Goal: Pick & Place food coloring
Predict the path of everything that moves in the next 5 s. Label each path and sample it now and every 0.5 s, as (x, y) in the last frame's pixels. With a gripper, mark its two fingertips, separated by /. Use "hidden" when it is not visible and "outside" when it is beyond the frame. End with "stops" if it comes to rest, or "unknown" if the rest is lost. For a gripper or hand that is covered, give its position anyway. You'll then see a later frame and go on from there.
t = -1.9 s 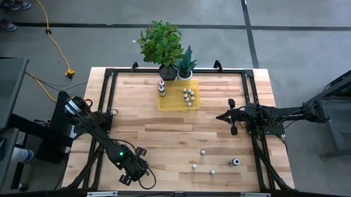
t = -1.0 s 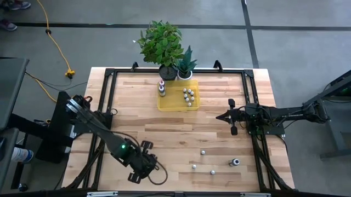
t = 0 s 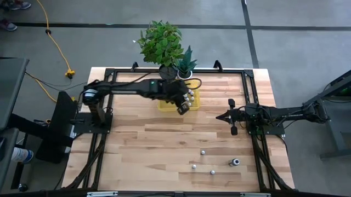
robot's left gripper: (185, 98)/(185, 99) (190, 91)/(191, 92) (193, 97)/(193, 98) (194, 101)/(194, 102) (195, 102)/(195, 103) (194, 102)/(195, 103) (194, 102)/(195, 103) (194, 102)/(194, 103) (194, 101)/(195, 104) (195, 99)/(197, 103) (197, 96)/(199, 99)

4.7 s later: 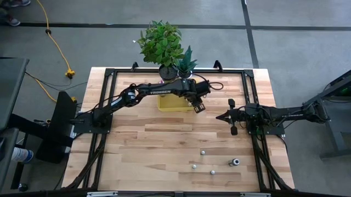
robot's left gripper: (196, 97)/(198, 101) (198, 96)/(199, 99) (200, 101)/(201, 105) (191, 114)/(191, 118) (181, 134)/(180, 139) (187, 158)/(186, 163) (194, 160)/(193, 165) (195, 164)/(193, 169) (196, 167)/(194, 172) stops

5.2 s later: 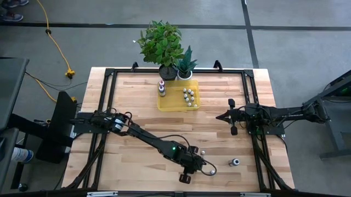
robot's left gripper: (197, 169)/(196, 171) (200, 164)/(199, 166) (206, 147)/(207, 149) (201, 122)/(201, 123) (191, 102)/(191, 103) (181, 100)/(182, 101) (180, 99)/(180, 100) (184, 101)/(184, 102) (186, 102)/(186, 103) (186, 100)/(187, 104) (187, 98)/(188, 102)

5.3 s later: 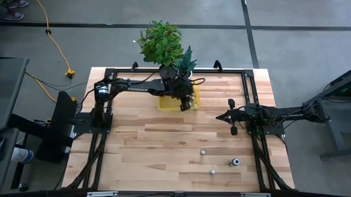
robot's left gripper: (191, 95)/(192, 99) (197, 111)/(196, 116) (203, 133)/(201, 138) (210, 144)/(209, 149) (205, 151)/(202, 155) (205, 150)/(203, 155) (206, 151)/(203, 155) (206, 151)/(203, 155) (206, 151)/(203, 155) stops

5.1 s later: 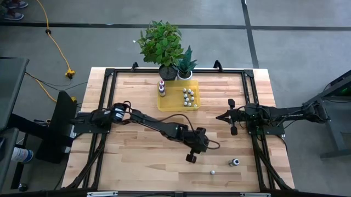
small white-capped food coloring bottle: hidden (201, 136) hidden hidden hidden hidden hidden hidden hidden hidden (184, 101)
robot's left gripper: (206, 149)/(206, 151) (203, 134)/(203, 136) (191, 112)/(191, 114) (181, 99)/(182, 100) (180, 94)/(181, 95) (183, 97)/(184, 99) (184, 97)/(185, 99) (185, 97)/(186, 99) (186, 98)/(187, 101) (185, 92)/(187, 99) (190, 90)/(191, 98)

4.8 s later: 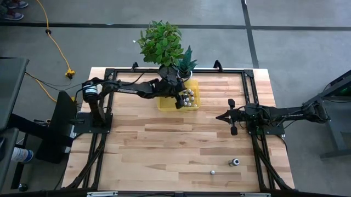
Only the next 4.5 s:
robot's left gripper: (187, 89)/(189, 95) (195, 105)/(193, 112) (202, 120)/(199, 128) (213, 143)/(208, 152) (219, 164)/(214, 172) (215, 171)/(210, 178) (217, 170)/(212, 177) stops

